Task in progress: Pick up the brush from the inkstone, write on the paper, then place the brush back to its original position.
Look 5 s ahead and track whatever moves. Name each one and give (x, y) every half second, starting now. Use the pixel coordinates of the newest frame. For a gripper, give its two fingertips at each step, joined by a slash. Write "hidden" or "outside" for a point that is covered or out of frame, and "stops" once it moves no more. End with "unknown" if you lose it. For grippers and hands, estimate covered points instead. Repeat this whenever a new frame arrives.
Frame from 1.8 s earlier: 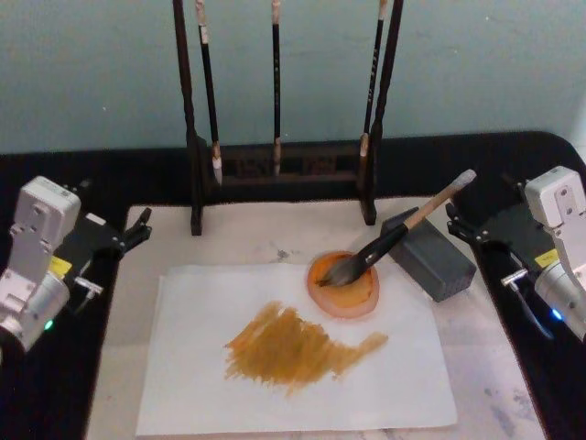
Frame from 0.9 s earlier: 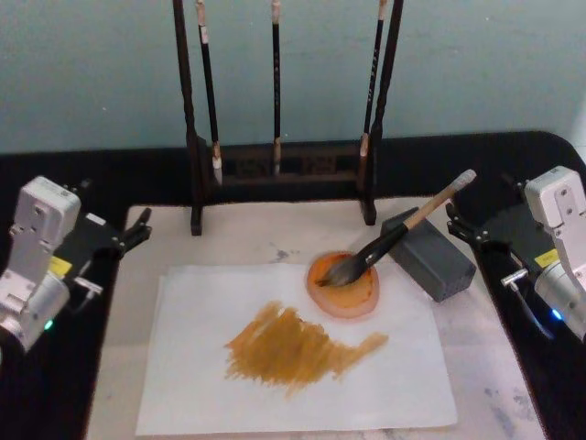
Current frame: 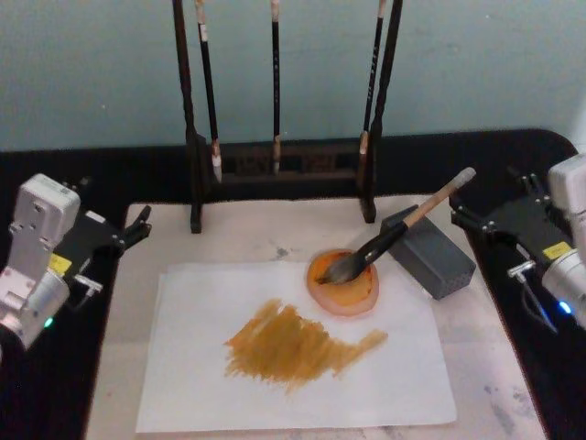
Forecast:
large calligraphy brush: (392, 235) (392, 235) (392, 235) (392, 235) (392, 235) (392, 235) (392, 236) (392, 236) (392, 235) (395, 219) (399, 193)
robot's right gripper: (452, 196)/(506, 169) (489, 189)/(529, 196) (495, 201)/(515, 232) (462, 171)/(475, 205) (445, 167)/(459, 201) (444, 166)/(458, 198) (447, 174)/(454, 191) (451, 181)/(454, 187) (451, 181)/(454, 187) (452, 177)/(455, 183) (459, 132)/(461, 138)

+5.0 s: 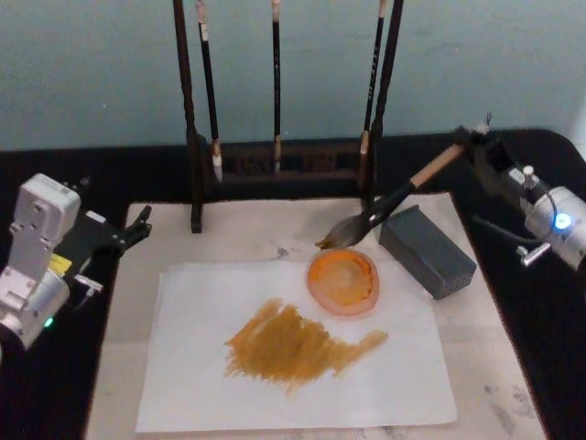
large calligraphy brush: (399, 193) (376, 167) (342, 180) (315, 191) (315, 194) (315, 194) (315, 194) (295, 222) (276, 250) (278, 258) (283, 243)
robot's right gripper: (459, 132)/(461, 138) (411, 86)/(417, 88) (321, 106)/(328, 101) (299, 117)/(307, 110) (299, 118)/(307, 110) (298, 118)/(306, 111) (298, 118)/(306, 111) (247, 121)/(254, 112) (221, 184)/(228, 175) (255, 193)/(262, 185) (269, 171)/(276, 163)

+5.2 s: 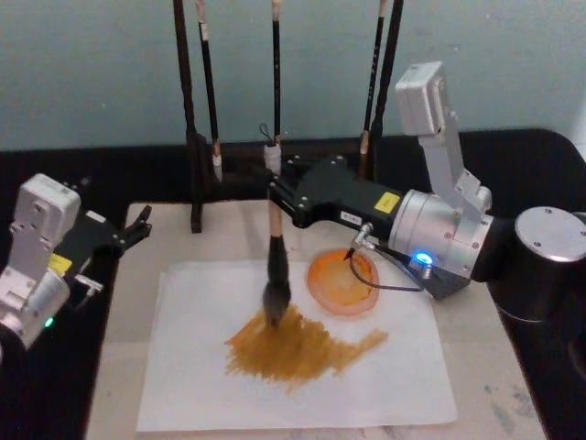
large calligraphy brush: (277, 238) (236, 264) (240, 261) (244, 259) (247, 256) (263, 266) (279, 240) (296, 214) (319, 182) (339, 158) (349, 166)
robot's right gripper: (256, 167)/(263, 159) (218, 187)/(224, 179) (244, 184)/(251, 177) (264, 173)/(271, 166) (230, 179)/(236, 170) (245, 191)/(251, 183) (280, 171)/(287, 164) (282, 165)/(289, 158) (337, 88)/(345, 83) (344, 79)/(352, 73) (344, 80)/(353, 74)

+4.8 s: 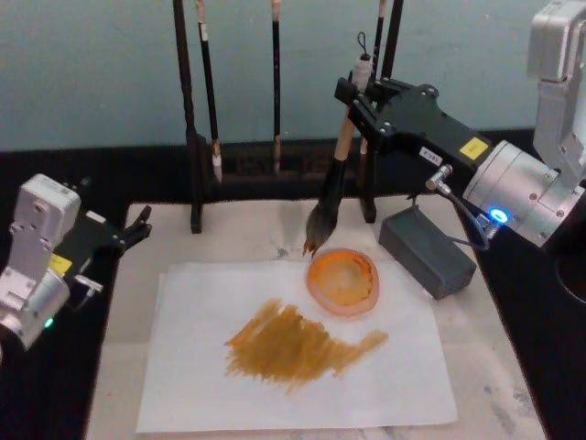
large calligraphy brush: (339, 159) (364, 177) (389, 194) (396, 217) (391, 237) (392, 235) (390, 229) (390, 227) (392, 230) stops
robot's right gripper: (343, 80)/(352, 74) (388, 70)/(396, 68) (452, 107)/(457, 112) (448, 160)/(452, 166) (445, 173)/(449, 179) (445, 170)/(449, 176) (442, 165)/(447, 171) (442, 167)/(446, 172) (447, 174)/(452, 180) (447, 175)/(451, 181) (441, 168)/(454, 187)

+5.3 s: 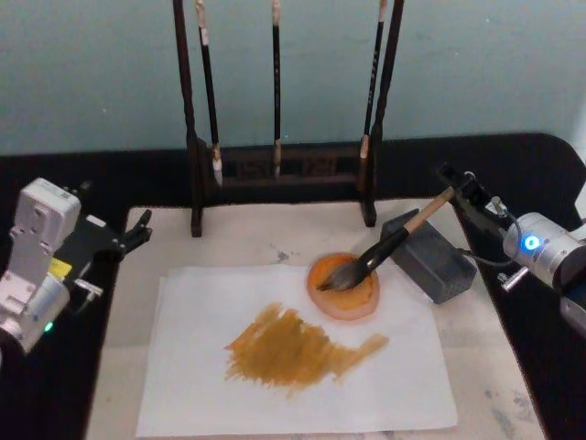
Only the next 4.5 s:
robot's right gripper: (438, 163)/(458, 192) (455, 164)/(479, 201) (472, 148)/(527, 154) (448, 206)/(511, 193) (452, 216)/(513, 206) stops

